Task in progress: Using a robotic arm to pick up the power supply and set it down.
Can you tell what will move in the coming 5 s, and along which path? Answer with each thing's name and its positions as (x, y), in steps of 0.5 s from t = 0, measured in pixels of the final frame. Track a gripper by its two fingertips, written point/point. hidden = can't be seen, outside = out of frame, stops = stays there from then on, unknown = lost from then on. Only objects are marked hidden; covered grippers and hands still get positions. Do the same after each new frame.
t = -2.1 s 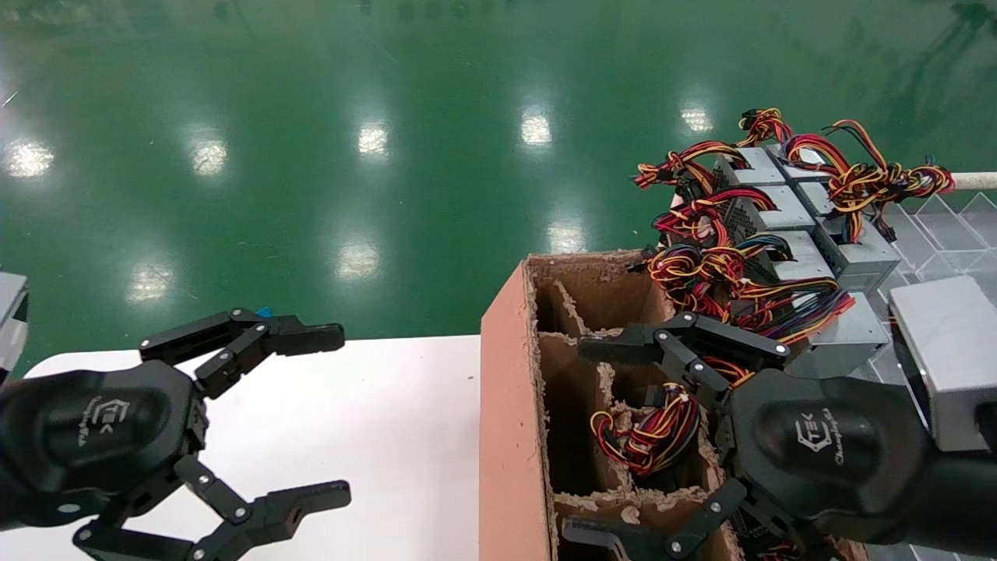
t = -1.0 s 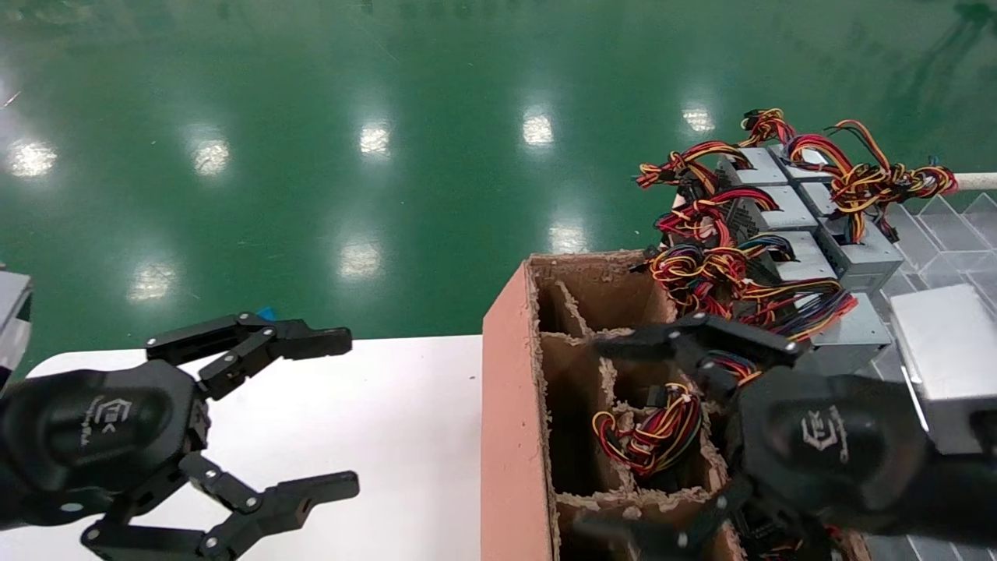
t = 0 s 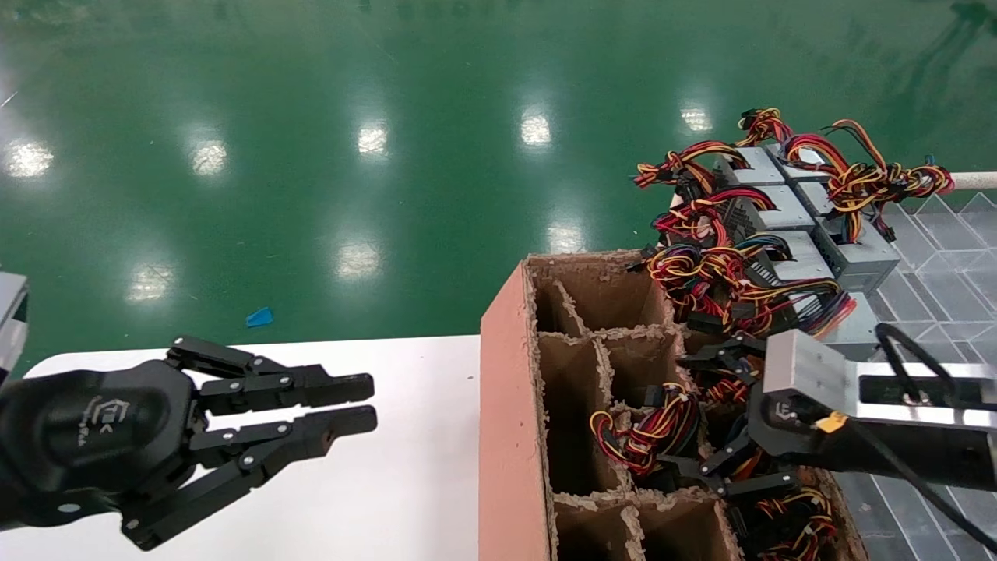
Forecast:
gray power supply with colored cables: (656, 455) (656, 455) (655, 455) (660, 440) (673, 403) (686, 366) (819, 225) (951, 224) (963, 278) (926, 300) (890, 323)
right gripper: (678, 362)/(659, 460) (670, 380)/(655, 468) (670, 395)/(659, 452) (680, 370)/(675, 395) (712, 271)/(706, 297) (744, 172)/(737, 199) outside outside outside outside (932, 189)/(922, 207)

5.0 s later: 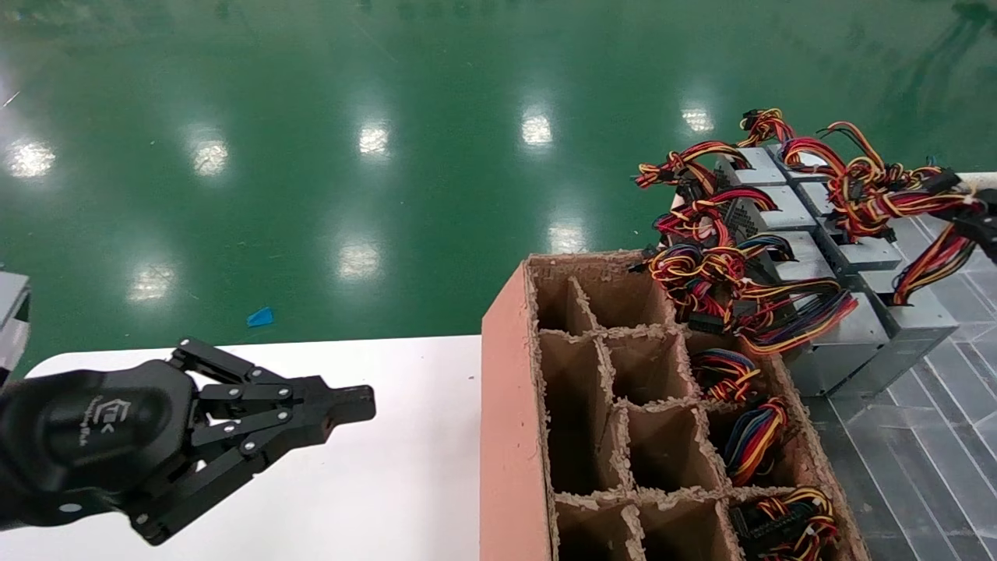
left gripper: (371, 396)/(372, 410) (371, 396)/(372, 410) (372, 396)/(374, 410) (371, 396)/(372, 410) (371, 396)/(372, 410) (372, 390)/(373, 414) (368, 379)/(370, 429) (356, 360)/(360, 457) (345, 340)/(351, 485) (341, 337)/(347, 492) (341, 337)/(347, 492)
right gripper: (932, 189)/(922, 207) (929, 193)/(916, 215) (925, 209)/(885, 257) (955, 100)/(886, 182) (838, 149)/(786, 246) (735, 211)/(701, 328) (661, 265)/(639, 404) (622, 305)/(603, 464) (584, 344)/(568, 524) stops

